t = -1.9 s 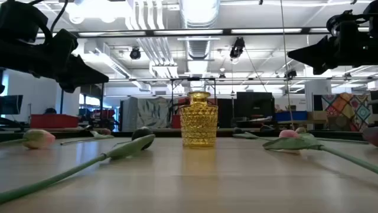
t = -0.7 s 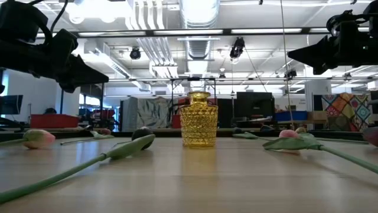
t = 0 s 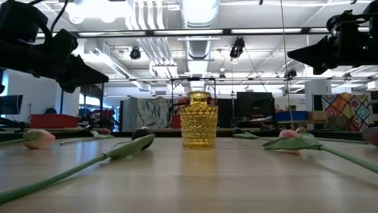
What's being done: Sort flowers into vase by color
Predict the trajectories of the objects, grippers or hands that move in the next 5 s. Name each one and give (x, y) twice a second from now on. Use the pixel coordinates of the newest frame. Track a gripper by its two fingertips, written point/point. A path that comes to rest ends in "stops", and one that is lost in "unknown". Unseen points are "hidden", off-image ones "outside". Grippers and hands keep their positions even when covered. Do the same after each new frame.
pink tulip: (313, 146) (313, 146) (313, 146) (313, 146) (313, 146) (313, 146) (313, 146) (313, 146) (313, 146) (310, 138) (305, 125)
robot's left gripper: (108, 81)/(108, 81) (108, 81)/(108, 81) (108, 81)/(108, 81) (108, 81)/(108, 81) (110, 72)/(110, 72) (112, 73)/(112, 73) (111, 86)/(111, 86) (107, 100)/(107, 100) (104, 110)/(104, 110) (101, 117)/(101, 117) (97, 122)/(97, 122)
robot's right gripper: (288, 60)/(288, 60) (286, 68)/(286, 68) (278, 88)/(278, 88) (262, 91)/(262, 91) (242, 98)/(242, 98) (245, 116)/(251, 117) (255, 125)/(261, 126) (263, 101)/(269, 103) (305, 95)/(321, 97) (297, 134)/(327, 137) (311, 149)/(317, 149)

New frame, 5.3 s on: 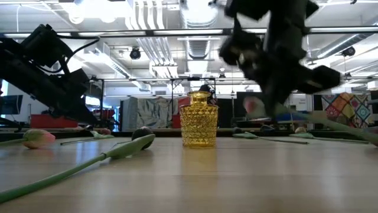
pink tulip: (302, 118) (264, 83) (226, 48) (202, 32) (202, 46) (201, 60) (200, 69) stops
robot's left gripper: (97, 125)/(97, 125) (99, 122)/(99, 122) (99, 122)/(99, 122) (99, 123)/(99, 123) (99, 123)/(99, 123) (102, 119)/(102, 119) (107, 115)/(107, 115) (114, 101)/(114, 101) (119, 86)/(119, 86) (119, 88)/(119, 88) (119, 90)/(119, 90)
robot's right gripper: (267, 106)/(268, 106) (202, 14)/(202, 14) (199, 11)/(199, 11) (202, 5)/(202, 5) (199, 24)/(200, 24) (195, 45)/(196, 47) (196, 34)/(201, 42) (209, 13)/(212, 20) (239, 55)/(239, 55) (253, 107)/(258, 108) (246, 136)/(254, 137)

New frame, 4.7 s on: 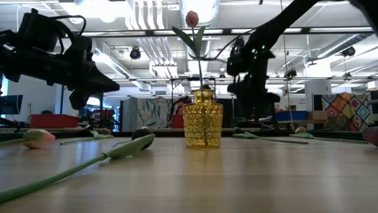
dark purple tulip: (261, 137) (262, 137) (235, 109) (208, 61) (198, 57) (198, 63) (199, 68) (199, 75) (196, 84) (190, 89) (190, 89)
robot's right gripper: (247, 121)/(255, 123) (246, 138)/(251, 139) (223, 103)/(223, 103) (202, 42)/(202, 42) (197, 48)/(197, 48) (201, 36)/(201, 36) (199, 54)/(199, 54) (195, 71)/(195, 71) (195, 71)/(197, 73) (204, 54)/(206, 57) (231, 52)/(231, 52)

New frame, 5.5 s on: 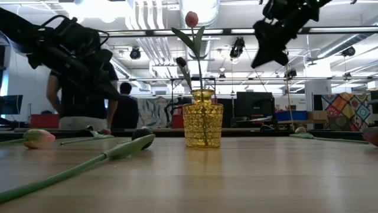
pale pink tulip: (322, 137) (322, 137) (322, 137) (322, 137) (321, 136) (298, 122) (289, 117) (280, 112) (265, 92) (237, 28) (211, 15)
robot's left gripper: (121, 99)/(121, 99) (124, 103)/(124, 103) (126, 105)/(126, 105) (126, 105)/(126, 105) (126, 105)/(126, 105) (126, 105)/(126, 105) (126, 105)/(126, 105) (126, 105)/(126, 105) (132, 97)/(132, 97) (134, 92)/(134, 92) (134, 92)/(134, 92)
robot's right gripper: (253, 68)/(253, 68) (292, 101)/(292, 101) (303, 122)/(312, 121) (309, 133)/(316, 131) (305, 137)/(307, 137) (285, 118)/(286, 118) (283, 130)/(296, 131) (279, 136)/(282, 136) (250, 81)/(250, 81) (232, 4)/(232, 5) outside

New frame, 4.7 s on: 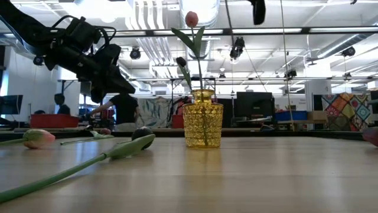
pale pink tulip: (227, 8) (200, 19) (203, 33) (205, 45) (209, 58) (209, 62) (209, 66) (208, 70) stops
dark red tulip: (93, 137) (93, 137) (93, 137) (93, 137) (93, 137) (93, 137) (93, 137) (93, 137) (93, 137) (93, 137) (99, 131)
yellow glass vase: (203, 121) (203, 121) (203, 121) (203, 121) (213, 121) stops
robot's left gripper: (134, 92)/(134, 92) (134, 92)/(134, 92) (134, 92)/(134, 92) (134, 92)/(134, 92) (134, 92)/(134, 92) (134, 92)/(134, 92) (134, 88)/(134, 88) (122, 87)/(122, 87) (95, 123)/(96, 123) (95, 134)/(107, 134) (97, 135)/(100, 135)
robot's right gripper: outside outside (205, 4)/(205, 5) (204, 13)/(205, 14) (205, 31)/(205, 32) (204, 24)/(206, 34) (214, 14)/(218, 25) (240, 1)/(240, 1) (253, 1)/(253, 1) (254, 9)/(254, 9) (249, 7)/(250, 8)

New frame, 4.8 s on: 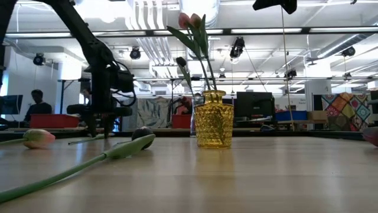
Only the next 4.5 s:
dark red tulip: (96, 137) (104, 121) (127, 61) (153, 33) (172, 39) (189, 51) (196, 67) (199, 75) (201, 82) (202, 87)
robot's left gripper: (94, 137)/(103, 138) (106, 118)/(106, 118) (130, 45)/(130, 45) (149, 14)/(149, 14) (178, 18)/(178, 18) (191, 33)/(191, 33) (196, 48)/(196, 48) (199, 60)/(199, 60) (202, 67)/(203, 67) (200, 70)/(202, 69)
robot's right gripper: (253, 9)/(253, 9) (247, 6)/(247, 6) (247, 8)/(248, 9) (247, 8)/(247, 8) (247, 3)/(248, 3) outside outside stops

